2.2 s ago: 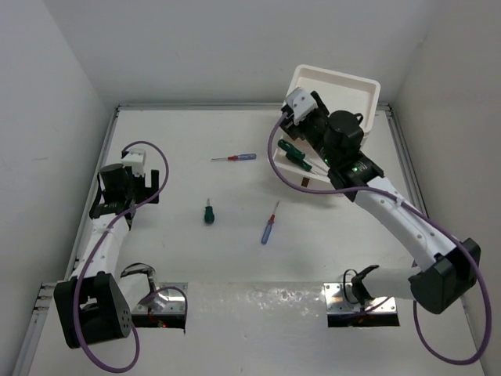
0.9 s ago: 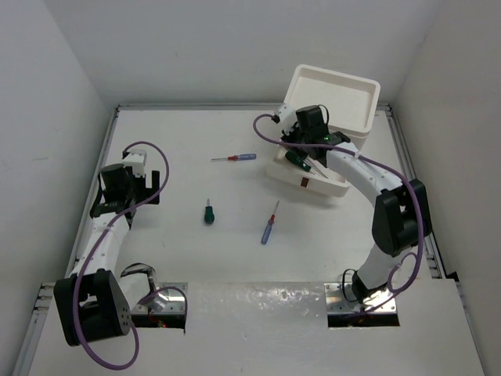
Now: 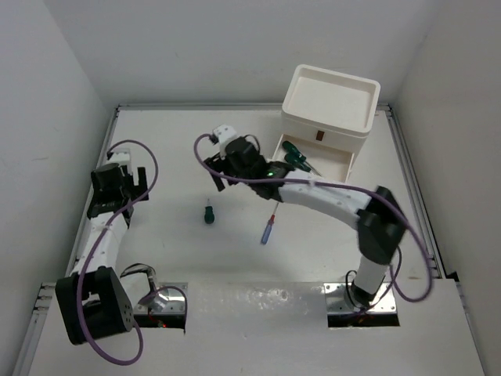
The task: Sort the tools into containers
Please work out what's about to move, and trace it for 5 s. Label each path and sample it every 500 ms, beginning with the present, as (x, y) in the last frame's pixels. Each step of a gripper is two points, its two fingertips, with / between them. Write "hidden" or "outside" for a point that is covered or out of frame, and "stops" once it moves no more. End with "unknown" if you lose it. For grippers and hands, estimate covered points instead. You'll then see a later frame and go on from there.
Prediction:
white drawer cabinet: (324, 130) (324, 130) (324, 130) (324, 130) (324, 130) (324, 130) (324, 130) (329, 119) (332, 112) stops
stubby green screwdriver: (209, 213) hidden hidden hidden hidden (331, 164) (331, 164) (339, 150) (343, 140) (341, 133) (341, 133)
long green screwdriver: (300, 157) (300, 157) (300, 157) hidden (300, 157) (300, 157) (300, 156) (309, 144) (312, 135) (313, 129) (313, 129)
long green screwdriver: (303, 165) (303, 165) (303, 165) hidden (303, 165) (303, 165) (303, 165) (311, 151) (314, 141) (315, 134) (315, 134)
robot's left gripper: (110, 192)/(139, 189) (80, 203)/(109, 191) (83, 201)/(112, 190) (85, 200)/(114, 190) (87, 199)/(116, 190) (88, 199)/(117, 190) (89, 199)/(118, 190) (90, 199)/(119, 190) (93, 200)/(122, 192) (95, 201)/(124, 193) (129, 152)/(158, 157)
robot's right gripper: (213, 177)/(232, 163) (206, 216)/(214, 210) (220, 205)/(225, 199) (308, 160)/(314, 154) (318, 164)/(335, 148) (301, 184)/(301, 184) (307, 183)/(307, 183) (324, 162)/(324, 162) (330, 156)/(330, 156) (322, 139)/(322, 139) (335, 97)/(355, 96)

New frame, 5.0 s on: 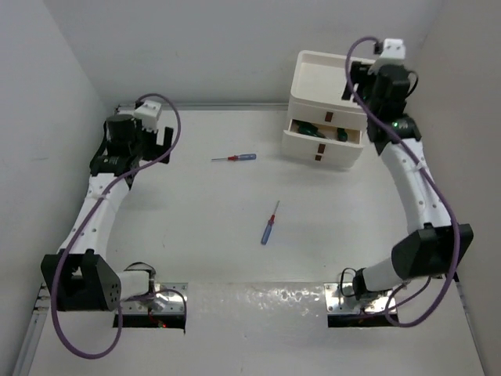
white drawer cabinet: (331, 110) (331, 110) (329, 120) (326, 136) (325, 143) (325, 143) (325, 143) (324, 143) (324, 142) (321, 139) (319, 139)
stubby green screwdriver: (341, 133) (341, 134) (339, 148) (337, 165) (337, 172) (337, 172) (337, 172) hidden hidden hidden hidden
long green screwdriver: (313, 129) (313, 130) (310, 142) (308, 161) (308, 168) (308, 168) (307, 168) (306, 166) hidden hidden hidden
long green screwdriver: (315, 134) (314, 134) (311, 147) (309, 165) (308, 172) (308, 172) (307, 172) (306, 170) hidden hidden hidden
robot's left gripper: (138, 141)/(167, 148) (177, 146)/(202, 157) (201, 136)/(224, 149) (221, 132)/(243, 147) (267, 100)/(290, 113) (275, 105)/(292, 111) (285, 108)/(291, 110) (285, 108)/(291, 110) (285, 107)/(290, 109) (283, 105)/(288, 107) (282, 104)/(287, 106)
robot's right gripper: (348, 82)/(371, 83) (367, 86)/(378, 89) (373, 104)/(376, 105) (367, 122)/(370, 122) (359, 129)/(383, 131) (338, 160)/(338, 160) (310, 200)/(310, 200) (314, 192)/(314, 192) (315, 175)/(315, 175) (308, 170)/(311, 169) (288, 188)/(302, 178)

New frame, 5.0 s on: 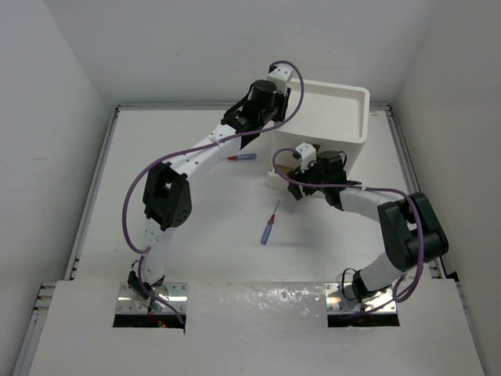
blue and red screwdriver: (269, 224) (269, 228) (268, 229) (268, 230) (268, 230) (268, 230) hidden hidden hidden hidden (296, 194)
robot's left gripper: (282, 105)/(287, 107) (281, 105)/(285, 106) (281, 105)/(285, 106) (280, 105)/(284, 106) (250, 105)/(276, 117) (175, 119)/(205, 126) (167, 132)/(196, 140) (147, 138)/(176, 142) (196, 140)/(213, 155) (237, 138)/(243, 153) (242, 150)/(246, 159)
robot's right gripper: (288, 188)/(302, 177) (293, 198)/(298, 193) (298, 202)/(303, 196) (298, 189)/(313, 183) (269, 218)/(287, 215) (264, 225)/(270, 225) (237, 245)/(238, 244) (286, 173)/(286, 173) (300, 185)/(302, 177) (297, 180)/(308, 160) (299, 178)/(317, 157)

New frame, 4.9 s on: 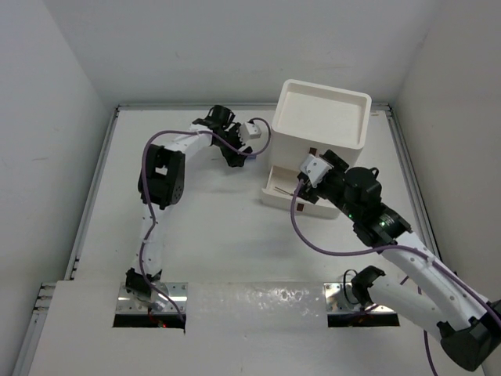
white drawer cabinet: (316, 148) (316, 148) (316, 148) (316, 148) (316, 148) (316, 148) (316, 148) (315, 147) (312, 146) (307, 141) (308, 137)
blue and red screwdriver: (235, 157) (228, 165) (224, 158) hidden hidden (296, 182) (296, 182) (295, 181) (292, 179) (289, 175) hidden
robot's left gripper: (240, 151)/(245, 165) (238, 159)/(239, 161) (231, 142)/(232, 145) (295, 195)/(294, 198) (305, 178)/(304, 184) (307, 168)/(308, 178) (260, 78)/(277, 91) (270, 95)/(284, 104) (279, 103)/(283, 105) (274, 100)/(278, 102) (274, 100)/(278, 102)
robot's right gripper: (300, 179)/(317, 157) (297, 180)/(315, 159) (311, 168)/(335, 154) (356, 161)/(385, 163) (354, 171)/(382, 171) (361, 181)/(376, 182) (346, 182)/(366, 183) (315, 208)/(315, 208) (307, 213)/(307, 213) (304, 200)/(304, 200) (290, 176)/(290, 176)

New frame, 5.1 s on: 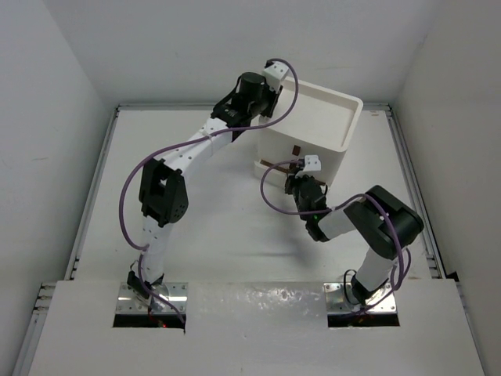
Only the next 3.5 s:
robot's left gripper: (275, 101)/(279, 103) (275, 102)/(278, 104) (275, 101)/(278, 103) (275, 101)/(278, 104) (268, 98)/(287, 112) (234, 87)/(260, 104) (149, 163)/(176, 167) (145, 174)/(172, 179)
robot's right gripper: (289, 169)/(289, 169) (286, 173)/(286, 173) (263, 179)/(263, 179) (274, 174)/(274, 174) (283, 174)/(284, 173) (356, 208)/(385, 218) (359, 216)/(387, 227) (358, 219)/(387, 227)

